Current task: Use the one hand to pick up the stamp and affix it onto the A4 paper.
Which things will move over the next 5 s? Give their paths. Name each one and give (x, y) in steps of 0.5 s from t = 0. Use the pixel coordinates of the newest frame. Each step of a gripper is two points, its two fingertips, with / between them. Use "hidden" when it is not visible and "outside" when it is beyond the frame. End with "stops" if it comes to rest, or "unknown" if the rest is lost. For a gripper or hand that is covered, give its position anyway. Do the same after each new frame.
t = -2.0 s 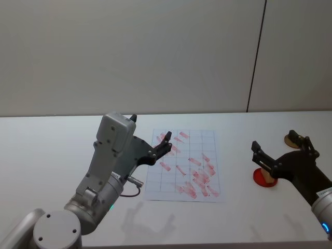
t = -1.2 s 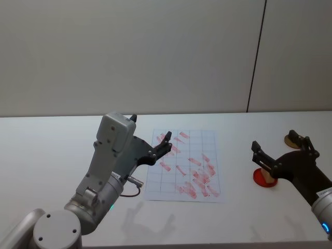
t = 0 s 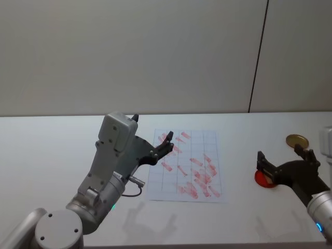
wooden stamp: (268, 173) (268, 173) (268, 173) (268, 173) (268, 173) (268, 173) (269, 172) (270, 173) (272, 173) (267, 152) (251, 140)
robot's right gripper: (258, 155)/(292, 147) (263, 158)/(296, 152) (265, 161)/(296, 158) (262, 165)/(292, 162) (258, 167)/(287, 164) (257, 170)/(279, 166) (262, 170)/(271, 169) (265, 173)/(272, 172) (266, 174)/(272, 173) (262, 150)/(268, 149) (246, 136)/(252, 135)

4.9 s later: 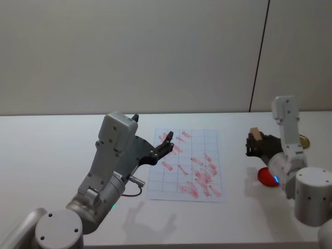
wooden stamp: (256, 139) (231, 146) (210, 151) (205, 158) (199, 163) (197, 166) (199, 169) (199, 169) (200, 167) (197, 153) (204, 137)
robot's right gripper: (250, 136)/(257, 135) (225, 143)/(232, 142) (203, 149)/(210, 147) (199, 157)/(205, 155) (193, 161)/(199, 159) (192, 167)/(198, 165) (194, 169)/(200, 167) (195, 172)/(200, 170) (195, 172)/(201, 170) (191, 152)/(197, 150) (192, 129)/(198, 127)

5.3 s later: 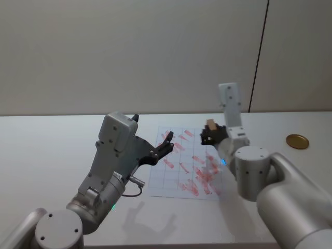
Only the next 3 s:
wooden stamp: (212, 130) (243, 142) (262, 158) (273, 168) (273, 170) (272, 172) (272, 173)
robot's right gripper: (205, 127)/(211, 126) (238, 140)/(245, 139) (258, 157)/(265, 156) (269, 166)/(276, 166) (266, 165)/(275, 165) (256, 164)/(278, 163) (253, 153)/(283, 150)

